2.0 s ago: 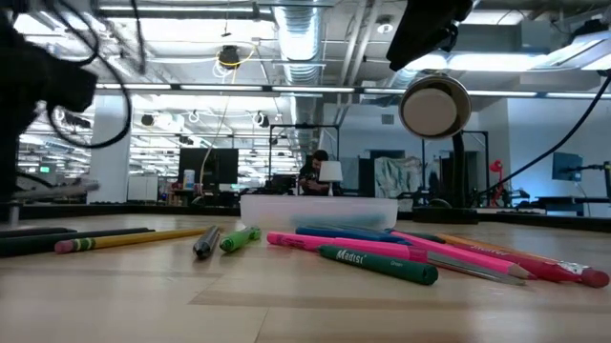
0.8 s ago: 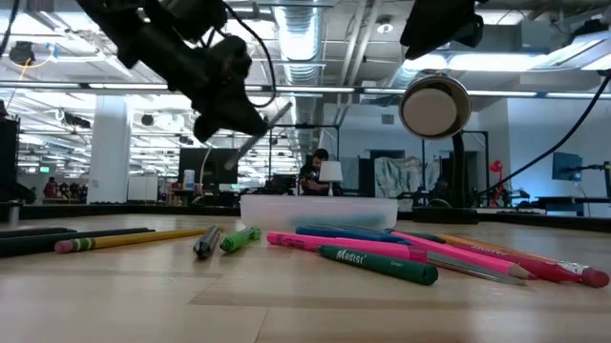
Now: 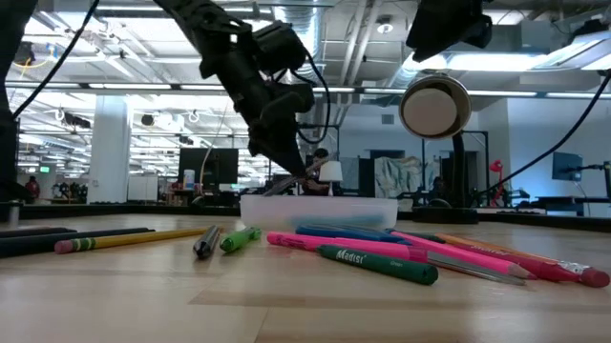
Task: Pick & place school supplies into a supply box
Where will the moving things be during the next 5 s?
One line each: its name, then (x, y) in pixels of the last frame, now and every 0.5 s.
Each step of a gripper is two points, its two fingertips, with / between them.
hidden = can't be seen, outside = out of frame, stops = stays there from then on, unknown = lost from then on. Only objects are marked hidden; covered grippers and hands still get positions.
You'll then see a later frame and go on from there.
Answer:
orange pencil: (523, 258) (523, 258) (523, 258) (523, 258) (522, 258) (521, 257) (523, 257) (527, 256) (533, 251) (534, 246) (533, 223)
robot's left gripper: (300, 176)/(301, 176) (303, 169)/(308, 166) (286, 121)/(287, 113) (258, 89)/(259, 83) (251, 88)/(251, 81) (251, 88)/(251, 81) (249, 86)/(249, 78) (249, 84)/(248, 77) (246, 82)/(245, 75) stops
robot's right gripper: (412, 48)/(417, 61) (438, 46)/(444, 60) (460, 68)/(475, 84) (463, 140)/(484, 154) (470, 212)/(497, 223) (464, 226)/(491, 236) (463, 254)/(489, 262) (523, 273)/(543, 276) (562, 279)/(563, 280) (569, 267)/(569, 267) (563, 244)/(564, 244)

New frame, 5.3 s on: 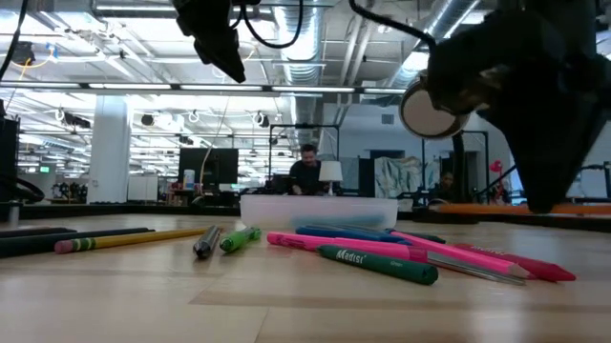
orange pencil: (533, 209) (471, 160) (382, 154) (330, 153) (324, 166) (323, 193) hidden hidden hidden hidden hidden
translucent plastic supply box: (319, 213) (319, 213) (319, 213) (319, 213) (321, 213) (334, 213) stops
robot's left gripper: (242, 81)/(240, 73) (229, 71)/(227, 63) (207, 38)/(208, 28) (186, 31)/(189, 22) (179, 27)/(183, 19) (176, 28)/(179, 20) (174, 30)/(178, 23) (130, 64)/(131, 54) (67, 85)/(52, 66) outside outside
robot's right gripper: (543, 212)/(543, 212) (436, 147)/(436, 147) (359, 152)/(359, 152) (317, 148)/(317, 148) (317, 159)/(317, 159) (325, 195)/(325, 195) (327, 194)/(328, 194) (308, 126)/(313, 130) (325, 51)/(330, 58) (373, 64)/(379, 68) (388, 66)/(393, 68)

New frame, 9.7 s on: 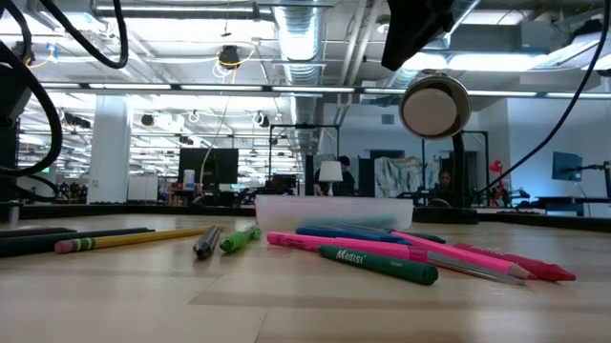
black crayon: hidden hidden hidden hidden hidden hidden hidden hidden (278, 145) (294, 176) hidden
robot's left gripper: outside outside outside outside outside outside (53, 134)/(53, 133) (243, 123)/(244, 123) (281, 149)/(281, 148) (293, 183)/(294, 182) (291, 179)/(297, 176)
robot's right gripper: (386, 67)/(391, 70) (385, 67)/(391, 70) (386, 67)/(391, 70) (386, 67)/(391, 70) (385, 67)/(391, 70) (386, 67)/(391, 70) (385, 67)/(391, 70) (379, 58)/(386, 64) (378, 28)/(384, 39) (402, 23)/(408, 35) (422, 33)/(431, 44)

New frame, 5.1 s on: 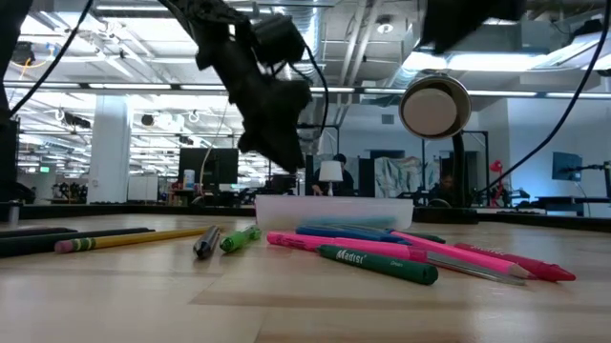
dark teal crayon: (409, 236) (409, 236) (409, 236) (409, 236) (409, 236) (419, 236) (433, 235) (445, 236) (436, 221) (401, 187) (340, 152)
green Madisi crayon: (378, 264) (378, 264) (378, 264) (378, 264) (378, 264) (363, 265) (344, 267) (351, 267) stops
blue-handled scissors: (406, 251) (406, 251) (406, 251) (406, 251) (406, 251) (396, 250) (383, 250) stops
pink colored pencil: (462, 254) (462, 254) (462, 254) (462, 254) (462, 254) (454, 255) (445, 256) stops
robot's left gripper: (295, 166)/(301, 161) (271, 87)/(274, 79) (249, 65)/(253, 57) (245, 66)/(249, 58) (244, 67)/(248, 59) (243, 68)/(247, 60) (243, 69)/(247, 61) (241, 70)/(245, 62) (241, 70)/(245, 63) (237, 73)/(241, 66) (236, 73)/(240, 66)
robot's right gripper: (428, 52)/(438, 62) (411, 124)/(424, 134) (416, 171)/(429, 179) (416, 224)/(432, 229) (399, 230)/(415, 234) (419, 242)/(435, 243) (446, 246)/(451, 246) (466, 250)/(467, 250) (459, 234)/(459, 234) (405, 179)/(405, 179) (338, 157)/(338, 157)

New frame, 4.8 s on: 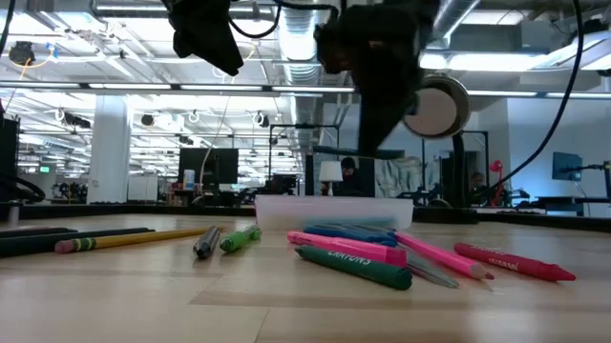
dark teal crayon: (359, 152) (311, 152) (311, 166) (311, 186) hidden hidden hidden hidden hidden hidden hidden
robot's left gripper: (236, 73)/(240, 67) (234, 68)/(238, 60) (226, 69)/(231, 61) (220, 70)/(225, 62) (215, 71)/(219, 63) (106, 120)/(114, 111) (30, 154)/(49, 146) (4, 205)/(24, 201) outside/(15, 224) outside outside
robot's right gripper: (361, 156)/(361, 156) (317, 155)/(317, 155) (305, 158)/(305, 158) (310, 184)/(310, 184) (309, 182)/(311, 182) (334, 115)/(339, 118) (365, 63)/(369, 67) (409, 25)/(410, 31) (413, 17)/(414, 23) stops

